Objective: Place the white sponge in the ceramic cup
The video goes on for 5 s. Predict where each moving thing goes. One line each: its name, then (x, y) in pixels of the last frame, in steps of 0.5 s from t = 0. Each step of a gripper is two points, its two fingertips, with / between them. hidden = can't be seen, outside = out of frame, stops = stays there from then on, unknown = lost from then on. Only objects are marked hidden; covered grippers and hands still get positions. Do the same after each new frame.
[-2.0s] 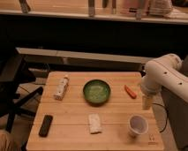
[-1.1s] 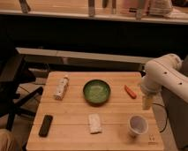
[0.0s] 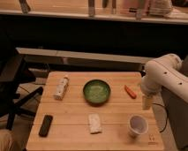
robot's right gripper: (145, 109)/(140, 88) (145, 109)/(140, 88) (138, 111)/(130, 90) (134, 113)/(125, 92) (127, 114)/(116, 93) (127, 115)/(114, 95) (124, 116)/(109, 98) (121, 117)/(104, 100) (118, 119)/(101, 104) (115, 121)/(96, 107) (110, 124)/(91, 111)

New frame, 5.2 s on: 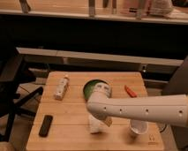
white sponge: (95, 124) (95, 124) (95, 124) (95, 124) (95, 124) (94, 123) (93, 122) (92, 120) (94, 118) (96, 115) (99, 112)
robot's right gripper: (108, 125)/(90, 112) (106, 126)/(88, 113) (104, 127)/(86, 115) (103, 129)/(85, 118) (103, 130)/(85, 118) (102, 129)/(87, 120) (97, 127)/(91, 123) (95, 123)/(94, 122) (97, 121)/(96, 121) (100, 118)/(99, 117) (105, 118)/(104, 117)

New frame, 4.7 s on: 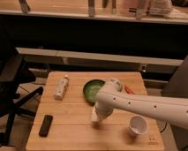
white sponge: (97, 113) (100, 111) (104, 109) (107, 108) (110, 108) (113, 108) (115, 109) (119, 110) (122, 112) (123, 112) (125, 112)
robot's right gripper: (102, 118)/(101, 117) (105, 115)/(104, 115) (110, 114)/(109, 113) (110, 111)/(109, 110) (113, 111)/(111, 110) (118, 113)/(117, 112) (121, 114)/(120, 113) (125, 115)/(123, 114) (127, 117)/(126, 115) (129, 117)/(128, 116) (131, 118)/(130, 117)

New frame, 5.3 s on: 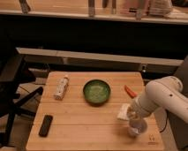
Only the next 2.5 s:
white sponge: (125, 112) (126, 112) (128, 112) (129, 113) (129, 113) (130, 113)
robot's right gripper: (131, 117)/(130, 116) (132, 118)/(131, 116) (133, 118)/(132, 116) (134, 117)/(133, 116) (135, 118)/(134, 116) (136, 118)/(135, 116)

